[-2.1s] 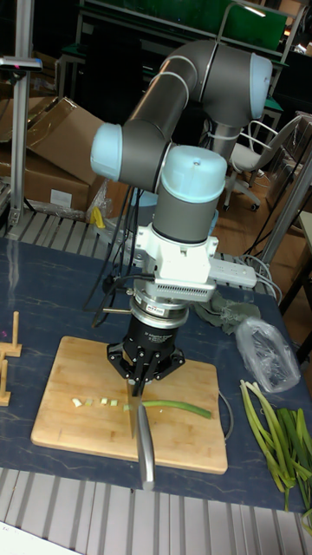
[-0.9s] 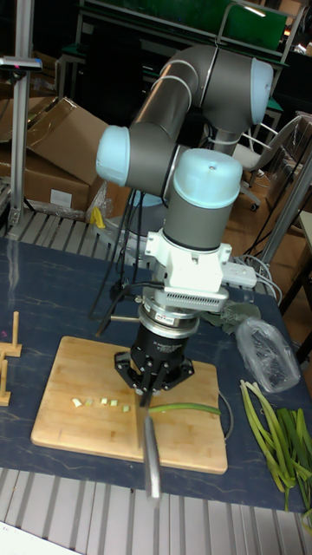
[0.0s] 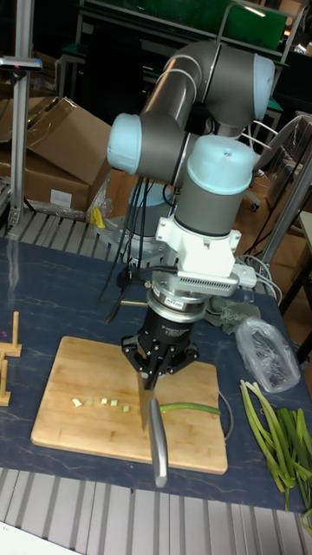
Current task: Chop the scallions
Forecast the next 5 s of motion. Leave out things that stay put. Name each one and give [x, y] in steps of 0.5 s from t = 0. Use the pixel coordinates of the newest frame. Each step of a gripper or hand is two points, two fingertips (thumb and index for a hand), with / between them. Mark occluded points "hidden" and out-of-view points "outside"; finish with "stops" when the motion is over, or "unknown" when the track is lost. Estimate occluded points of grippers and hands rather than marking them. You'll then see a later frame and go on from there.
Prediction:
steel kitchen knife: [152, 410] [148, 406] [146, 406] [151, 414] [156, 422] [160, 429] [159, 428] [155, 422] [154, 419] [153, 415] [153, 420]
long green scallion stalk: [182, 406] [182, 406] [182, 406] [182, 406] [181, 407] [181, 407] [180, 408] [178, 409] stops
black two-finger gripper: [147, 389]/[152, 389] [143, 385]/[148, 385] [141, 384]/[146, 384] [146, 392]/[151, 392] [151, 400]/[156, 401] [154, 407]/[159, 408] [153, 407]/[158, 407] [149, 401]/[154, 401] [148, 397]/[153, 398] [148, 394]/[153, 395] [148, 400]/[153, 400]

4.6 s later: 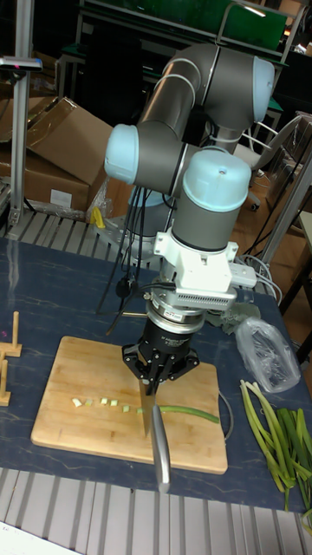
steel kitchen knife: [153, 415] [153, 422] [154, 424] [156, 425] [158, 425] [166, 422] [165, 421] [163, 422] [162, 425] [162, 429] [158, 426]
long green scallion stalk: [178, 409] [179, 412] [180, 415] [181, 417] [181, 419] [181, 419] [180, 420] [179, 421] stops
black two-finger gripper: [148, 394]/[153, 395] [148, 401]/[153, 402] [149, 404]/[154, 404] [151, 403]/[156, 404] [153, 403]/[158, 404] [160, 402]/[165, 402] [158, 401]/[163, 402] [156, 402]/[161, 402] [155, 406]/[160, 406] [155, 410]/[160, 410] [151, 407]/[155, 407]

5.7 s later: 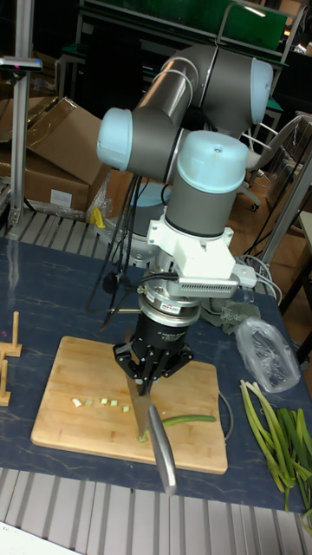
steel kitchen knife: [149, 416] [137, 409] [124, 403] [117, 399] [112, 397] [108, 395] [113, 397] [124, 402] [135, 407] [154, 424] [175, 444]
long green scallion stalk: [176, 420] [176, 420] [176, 420] [176, 420] [176, 420] [176, 420] [176, 420] [176, 420] [176, 420] [175, 412] [173, 403]
black two-finger gripper: [141, 395]/[146, 395] [130, 388]/[134, 388] [118, 382]/[123, 382] [111, 378]/[116, 378] [107, 376]/[111, 376] [103, 374]/[107, 374] [107, 376]/[112, 376] [117, 380]/[122, 381] [128, 385]/[133, 385] [145, 402]/[150, 402] [164, 421]/[170, 421]

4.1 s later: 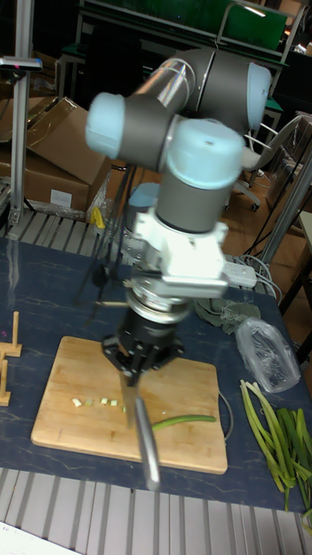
steel kitchen knife: [137, 408] [158, 428] [179, 448] [173, 438] [166, 431] [161, 431] [162, 429] [160, 424] [156, 418] [151, 412] [150, 412]
long green scallion stalk: [176, 420] [175, 410] [173, 401] [174, 399] stops
black two-finger gripper: [130, 386]/[135, 386] [149, 406]/[154, 406] [168, 425]/[174, 425] [164, 415]/[170, 416] [160, 407]/[165, 408] [155, 406]/[161, 407] [157, 405]/[163, 406] [156, 401]/[161, 401] [153, 395]/[158, 396] [150, 390]/[155, 391] [148, 390]/[153, 391]
human hand on the left: outside outside [194, 403]/[190, 412] [247, 399]/[243, 408] [289, 395]/[286, 404] outside outside outside outside outside outside

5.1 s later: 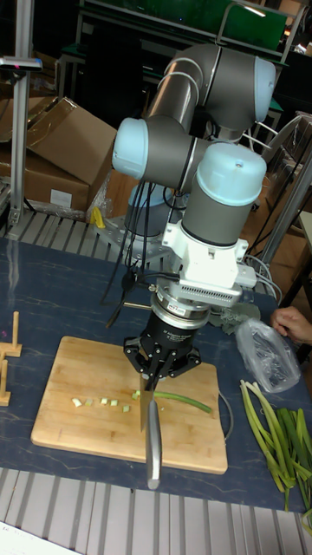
steel kitchen knife: [150, 412] [157, 405] [162, 398] [161, 396] [160, 393] [159, 392] [158, 398] [157, 403] [164, 407] [172, 405] [181, 401]
long green scallion stalk: [175, 397] [175, 397] [175, 397] [175, 397] [175, 397] [175, 398] [177, 400] [180, 402] [191, 406] [193, 407] [193, 407]
black two-finger gripper: [148, 390]/[153, 391] [154, 383]/[159, 384] [159, 377]/[164, 378] [158, 376]/[163, 376] [157, 374]/[162, 374] [156, 374]/[161, 374] [155, 379]/[159, 379] [153, 384]/[158, 385] [160, 387]/[165, 387] [168, 385]/[173, 386] [176, 382]/[181, 383]

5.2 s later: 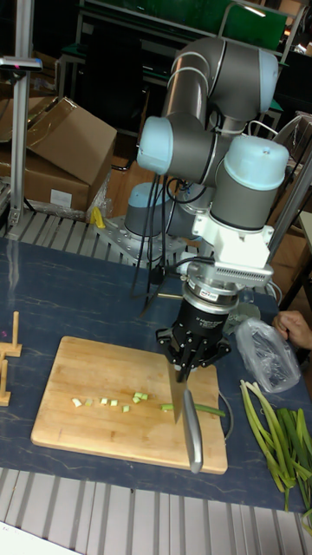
steel kitchen knife: [184, 400] [184, 403] [184, 407] [185, 411] [193, 420] [200, 425] [203, 418] [200, 414] [195, 409] [190, 405] [189, 404]
long green scallion stalk: [193, 407] [193, 407] [193, 407] [195, 408] [207, 414] [217, 418] [218, 418] [196, 418] [168, 417] [141, 416] [113, 414]
small scallion piece: [104, 401] [104, 401] [104, 401] [104, 401] [104, 401] [104, 401] [104, 401] [104, 401] [104, 401] [104, 401] [89, 398]
small scallion piece: [114, 403] [114, 403] [114, 403] [114, 403] [114, 403] [114, 403] [114, 403] [114, 403] [113, 403] [113, 403] [92, 405]
small scallion piece: [126, 409] [126, 409] [126, 409] [126, 409] [126, 409] [126, 409] [126, 409] [124, 408] [123, 408] [121, 407] [96, 409]
black two-finger gripper: [179, 381]/[184, 382] [179, 385]/[183, 386] [178, 389]/[183, 389] [178, 394]/[183, 394] [186, 403]/[191, 404] [193, 409]/[198, 409] [196, 400]/[201, 401] [193, 395]/[198, 396] [188, 391]/[192, 391] [182, 387]/[187, 387] [181, 386]/[186, 386]
human hand on the left: outside outside outside outside outside outside [250, 396]/[243, 415] [222, 406]/[215, 421] [187, 418]/[180, 428] [152, 430]/[145, 435] [123, 429]/[117, 433]

